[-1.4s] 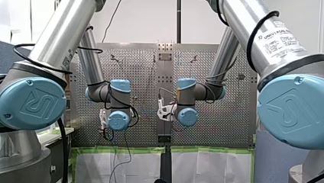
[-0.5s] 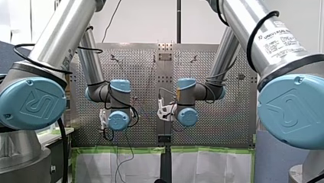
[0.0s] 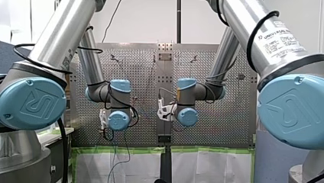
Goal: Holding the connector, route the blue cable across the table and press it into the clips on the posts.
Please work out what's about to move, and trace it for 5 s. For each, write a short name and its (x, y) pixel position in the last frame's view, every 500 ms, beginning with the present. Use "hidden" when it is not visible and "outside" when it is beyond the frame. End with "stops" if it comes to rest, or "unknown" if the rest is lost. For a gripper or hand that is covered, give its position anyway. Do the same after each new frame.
thin blue cable: (127, 143) (127, 143) (127, 143) (128, 143) (128, 143) (128, 143) (128, 143) (128, 143) (128, 143) (127, 144) (125, 149)
robot's left gripper: (132, 110) (132, 111) (132, 110) (132, 111) (132, 110) (132, 110) (132, 110) (132, 110) (131, 114) (131, 115) (127, 122)
robot's right gripper: (173, 109) (173, 109) (173, 109) (173, 109) (173, 109) (173, 109) (173, 109) (173, 109) (173, 109) (173, 109) (173, 121)

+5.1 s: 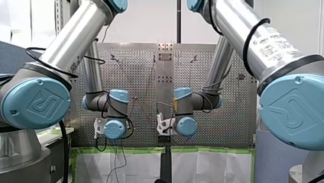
thin blue cable: (124, 151) (122, 146) (121, 141) (117, 131) (113, 121) (111, 116) (110, 112) (109, 111) (107, 109) (105, 108) (107, 107)
robot's left gripper: (127, 123) (127, 122) (125, 111) (118, 98) (111, 85) (110, 77) (108, 68) (108, 62) (103, 55) (100, 57) (104, 54)
robot's right gripper: (174, 125) (175, 135) (166, 116) (158, 92) (153, 83) (146, 78) (141, 67) (137, 66) (135, 64) (132, 61) (131, 58)

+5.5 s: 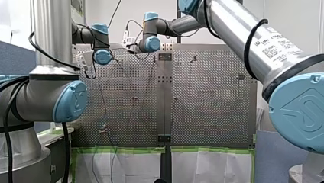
robot's left gripper: (100, 53) (102, 55) (102, 57) (103, 57) (104, 55) (105, 58) (101, 60) (100, 65) (98, 64) (102, 66) (106, 56)
robot's right gripper: (130, 50) (129, 49) (131, 58) (133, 57) (134, 57) (137, 57) (139, 57) stops

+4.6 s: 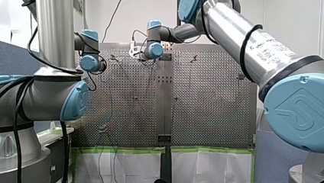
thin blue cable: (111, 108) (112, 107) (113, 107) (112, 107) (112, 107) (112, 107) (112, 107) (111, 108) (111, 110) (112, 113) (114, 116)
robot's left gripper: (103, 65) (107, 53) (113, 58) (118, 53) (122, 55) (121, 55) (122, 54) (121, 61) (117, 69) (119, 83) (120, 91)
robot's right gripper: (140, 58) (140, 58) (140, 58) (140, 59) (140, 59) (140, 59) (140, 60) (139, 64) (140, 72) (141, 79) (141, 88)

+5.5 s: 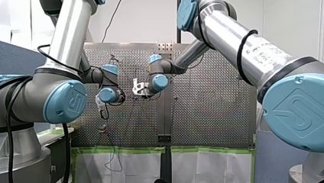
thin blue cable: (113, 115) (112, 113) (112, 112) (111, 111) (110, 110) (110, 109) (111, 109) (112, 109) (114, 110) (117, 109) (116, 110)
robot's left gripper: (123, 96) (124, 101) (126, 98) (126, 98) (127, 94) (125, 95) (122, 101) (123, 105) (125, 96) (135, 93) (140, 96)
robot's right gripper: (144, 96) (145, 102) (149, 101) (153, 100) (157, 99) stops

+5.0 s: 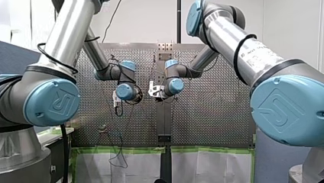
thin blue cable: (116, 110) (117, 110) (117, 110) (117, 110) (117, 110) (117, 108) (116, 104) (116, 100) (117, 95) stops
robot's left gripper: (140, 96) (144, 95) (145, 98) (142, 99) (143, 99) (144, 96) (145, 85) (143, 72) (142, 57) (143, 49) (144, 58)
robot's right gripper: (157, 99) (157, 99) (158, 99) (158, 99) (158, 99) (160, 91) (163, 87) (164, 74) (165, 56) (167, 44) (167, 51)

